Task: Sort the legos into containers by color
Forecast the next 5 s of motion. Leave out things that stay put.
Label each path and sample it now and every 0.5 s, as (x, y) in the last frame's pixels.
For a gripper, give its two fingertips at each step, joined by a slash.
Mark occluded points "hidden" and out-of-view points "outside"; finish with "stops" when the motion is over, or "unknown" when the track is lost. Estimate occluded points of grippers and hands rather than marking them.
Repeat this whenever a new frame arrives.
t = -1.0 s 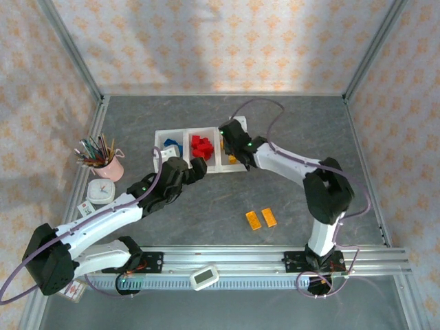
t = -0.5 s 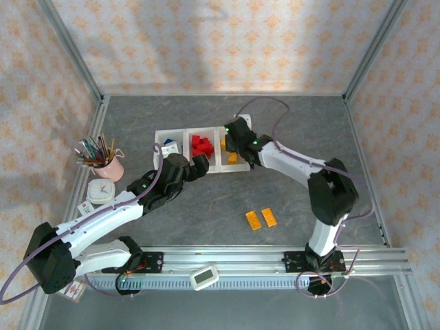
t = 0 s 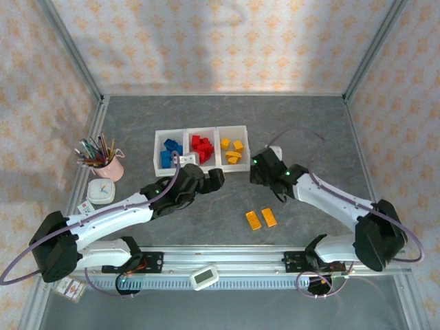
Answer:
long yellow lego brick: (269, 217) (269, 217) (269, 217) hidden hidden hidden hidden hidden (239, 148) stops
robot's left gripper: (197, 177)/(219, 173) (202, 183)/(224, 178) (202, 183)/(224, 178) (201, 184)/(223, 179) (201, 183)/(223, 178) (186, 170)/(207, 162) (177, 171)/(198, 161) (178, 173)/(199, 164) (195, 185)/(216, 179) (192, 187)/(212, 180) (190, 187)/(210, 180)
robot's right gripper: (256, 173)/(275, 173) (259, 201)/(278, 205) (260, 213)/(277, 217) (265, 214)/(275, 216) (266, 208)/(272, 209) (247, 162)/(253, 163) (227, 145)/(236, 145) (234, 148)/(250, 149) (243, 200)/(261, 198) (240, 223)/(258, 220) (242, 222)/(249, 221)

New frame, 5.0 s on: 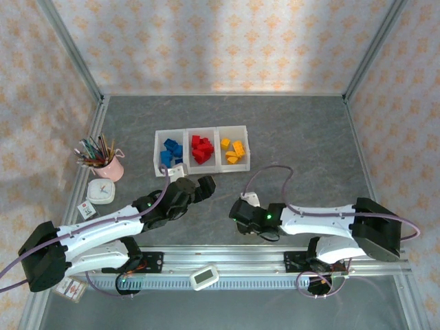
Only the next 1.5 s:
robot's left gripper: (190, 187)/(210, 180) (175, 171)/(195, 161) (165, 164)/(186, 153) (121, 167)/(145, 153)
robot's right gripper: (242, 222)/(249, 220) (235, 167)/(241, 167) (229, 137)/(243, 137) (303, 141)/(327, 153)

